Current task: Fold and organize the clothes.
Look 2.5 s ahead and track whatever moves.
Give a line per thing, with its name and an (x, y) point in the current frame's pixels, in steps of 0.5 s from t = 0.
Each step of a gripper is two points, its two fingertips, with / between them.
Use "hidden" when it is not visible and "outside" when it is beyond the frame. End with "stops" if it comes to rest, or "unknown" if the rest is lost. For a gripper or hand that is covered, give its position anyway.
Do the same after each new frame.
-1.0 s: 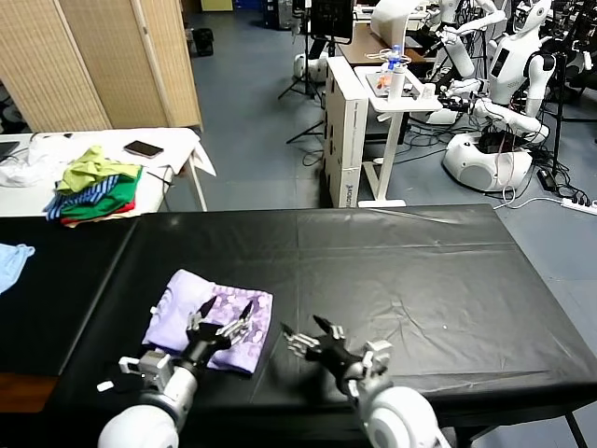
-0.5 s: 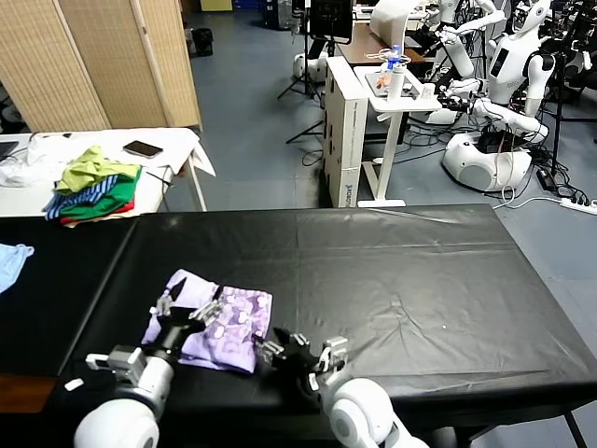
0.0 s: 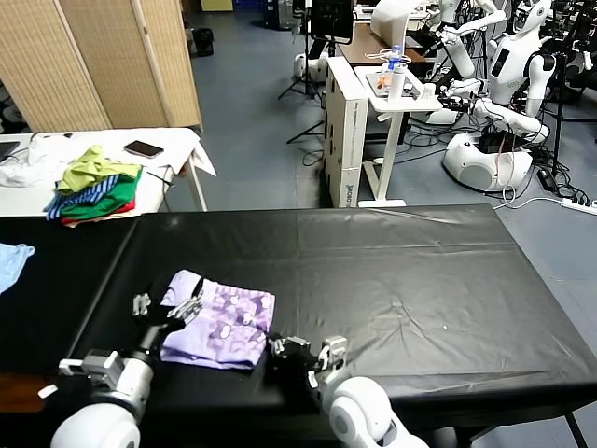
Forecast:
folded purple patterned garment: (215, 321) (263, 322) (276, 322) stops
robot's left gripper: (171, 275)/(211, 277) (157, 278)/(199, 279) (150, 282)/(193, 283) (150, 286)/(192, 288) (143, 310)/(187, 312) (134, 340)/(180, 341)
robot's right gripper: (269, 330)/(259, 332) (300, 331)/(297, 332) (339, 314)/(336, 315) (366, 311)/(333, 321) (395, 307)/(357, 317) (439, 335)/(393, 343)

